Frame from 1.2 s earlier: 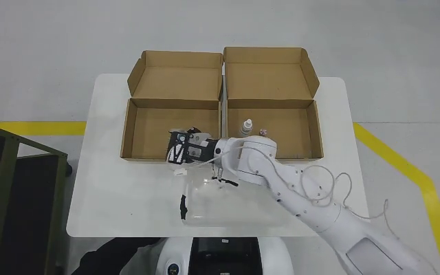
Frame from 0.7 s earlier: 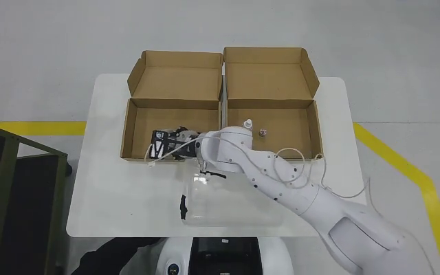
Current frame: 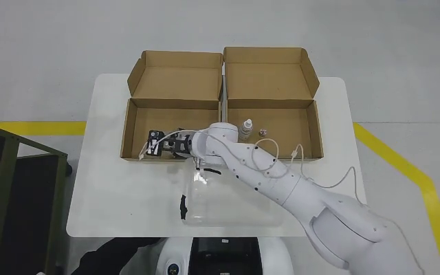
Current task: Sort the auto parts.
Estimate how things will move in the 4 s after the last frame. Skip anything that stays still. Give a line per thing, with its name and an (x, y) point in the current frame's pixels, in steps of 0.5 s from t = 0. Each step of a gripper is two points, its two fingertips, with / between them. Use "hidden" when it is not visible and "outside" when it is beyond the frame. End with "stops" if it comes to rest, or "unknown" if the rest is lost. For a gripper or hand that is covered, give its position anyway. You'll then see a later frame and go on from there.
robot's right gripper: (166, 149)/(168, 137) (168, 149)/(170, 135) (163, 144)/(166, 124) (167, 136)/(175, 113) (204, 141)/(229, 104) (243, 147)/(279, 112) (278, 164)/(320, 134) (290, 168)/(334, 140) (290, 168)/(334, 140)

